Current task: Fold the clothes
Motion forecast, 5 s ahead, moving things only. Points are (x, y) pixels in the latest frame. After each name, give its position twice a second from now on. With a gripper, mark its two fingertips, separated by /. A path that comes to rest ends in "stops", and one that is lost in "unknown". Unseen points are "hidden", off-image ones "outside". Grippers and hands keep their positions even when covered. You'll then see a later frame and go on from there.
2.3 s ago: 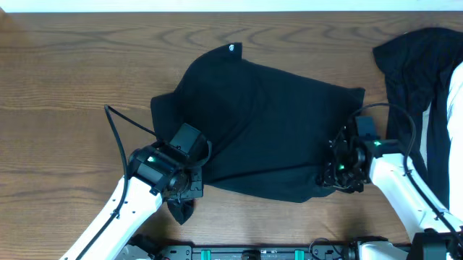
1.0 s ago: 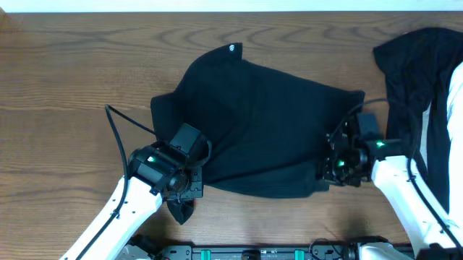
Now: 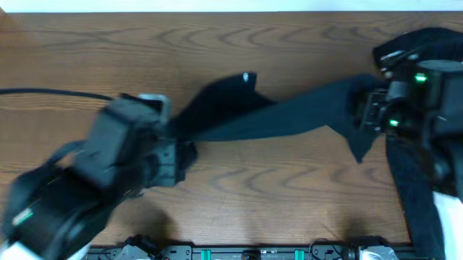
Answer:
black t-shirt: (276, 112) (260, 135) (251, 126) (248, 96) (243, 87) (239, 100) (239, 100) (239, 100) (239, 100) (237, 102) (228, 109)
robot's left gripper: (170, 145)/(171, 145) (110, 139)/(112, 139) outside (135, 19)/(136, 20) (145, 45)/(162, 51) (112, 56)/(141, 62) (84, 128)/(119, 127) (149, 138)/(170, 135) (144, 138)/(165, 131) (159, 149)/(160, 149) (127, 156)/(128, 155)
robot's right gripper: (355, 97)/(355, 97) (396, 98)/(396, 98) (348, 1)/(348, 1) (365, 18)/(365, 18) (338, 75)/(351, 74) (336, 77)/(360, 76) (334, 92)/(360, 92) (326, 102)/(356, 104) (319, 125)/(346, 128) (319, 120)/(346, 125) (319, 136)/(334, 139)

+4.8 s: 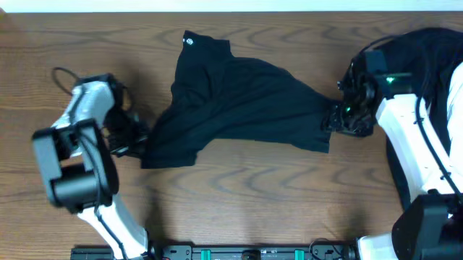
black t-shirt: (234, 105) (218, 116) (217, 116) (216, 123) (216, 131) (216, 136) (216, 137) (216, 137) (216, 137) (219, 134) (222, 131)
robot's left gripper: (146, 158)/(147, 158) (119, 154)/(119, 154) (119, 154)/(120, 154) (116, 155)/(117, 154) (103, 163)/(104, 162) (94, 167)/(99, 164) (89, 170)/(102, 160) (93, 167)/(105, 158) (141, 135)/(154, 132) (182, 142)/(191, 142) (187, 149)/(194, 149)
robot's right gripper: (322, 126)/(340, 130) (308, 141)/(321, 144) (300, 156)/(303, 156) (313, 160)/(313, 160) (318, 193)/(318, 193) (308, 175)/(322, 177) (303, 135)/(309, 136) (292, 125)/(301, 127) (296, 132)/(299, 132) (308, 106)/(308, 106) (307, 128)/(318, 130)

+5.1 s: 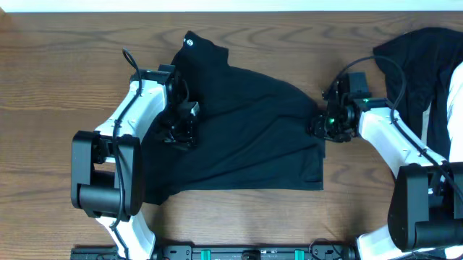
robot's left gripper: (189, 149)/(196, 149) (201, 147)/(207, 148) (196, 137)/(202, 138) (197, 134)/(203, 136) (197, 134)/(203, 135) (197, 137)/(203, 138) (205, 141)/(211, 142) (224, 164)/(230, 166) (222, 169)/(228, 171) stops
robot's right gripper: (307, 131)/(318, 134) (321, 140)/(327, 142) (307, 167)/(318, 169) (300, 176)/(313, 178) (314, 195)/(314, 195) (316, 193)/(319, 193) (321, 113)/(330, 116) (309, 104)/(315, 106) (283, 117)/(287, 119) (307, 108)/(313, 112) (321, 113)/(331, 117)

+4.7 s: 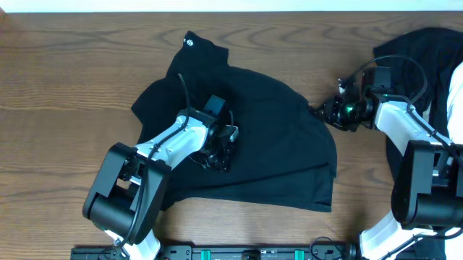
robot's right gripper: (314, 113)/(322, 118) (322, 112)/(331, 116) (320, 114)/(320, 114) (345, 65)/(346, 66) (335, 85)/(344, 90) (320, 126)/(325, 128) (322, 126)/(329, 128) (320, 127)/(320, 127) (328, 124)/(334, 127) (322, 129)/(325, 130) (324, 133)/(324, 133)

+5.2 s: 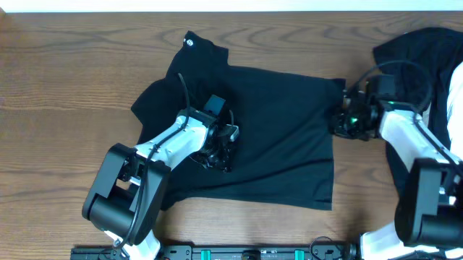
black t-shirt: (234, 132) (236, 132) (237, 132) (237, 132) (234, 132) (231, 130) (223, 125) (214, 119) (214, 119) (217, 121) (224, 125)
robot's left gripper: (222, 168)/(231, 170) (222, 168)/(231, 170) (221, 169)/(230, 171) (219, 106)/(229, 109) (198, 102)/(200, 103) (170, 79)/(172, 78) (133, 75)/(149, 71) (130, 110)/(141, 106) (104, 128)/(122, 123) (114, 173)/(133, 166) (128, 184)/(152, 174)
robot's right gripper: (332, 127)/(332, 127) (348, 137)/(349, 137) (345, 123)/(346, 124) (336, 115)/(336, 115) (324, 117)/(324, 117) (296, 120)/(297, 120) (303, 133)/(310, 134) (310, 146)/(319, 147) (312, 159)/(321, 161) (300, 179)/(311, 180) (315, 187)/(332, 188)

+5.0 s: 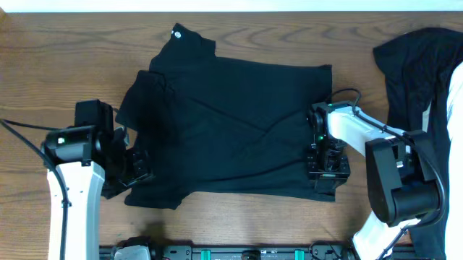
black t-shirt: (224, 125) (229, 123) (229, 123) (229, 123) (229, 125) (229, 129) (230, 132) (232, 135) stops
robot's left gripper: (128, 184)/(152, 174) (141, 191)/(164, 179) (160, 177)/(180, 170) (179, 179)/(180, 179) (183, 203)/(184, 203) (184, 200)/(185, 200) (184, 198)/(185, 197) (185, 185)/(186, 184) (204, 155)/(205, 155) (232, 171)/(233, 171) (227, 194)/(228, 195)
robot's right gripper: (315, 187)/(332, 188) (323, 158)/(335, 163) (321, 152)/(337, 158) (317, 151)/(326, 154) (314, 139)/(319, 141) (321, 121)/(323, 122) (318, 137)/(318, 137) (329, 145)/(333, 146) (313, 101)/(315, 101) (304, 115)/(306, 115) (305, 102)/(306, 102)

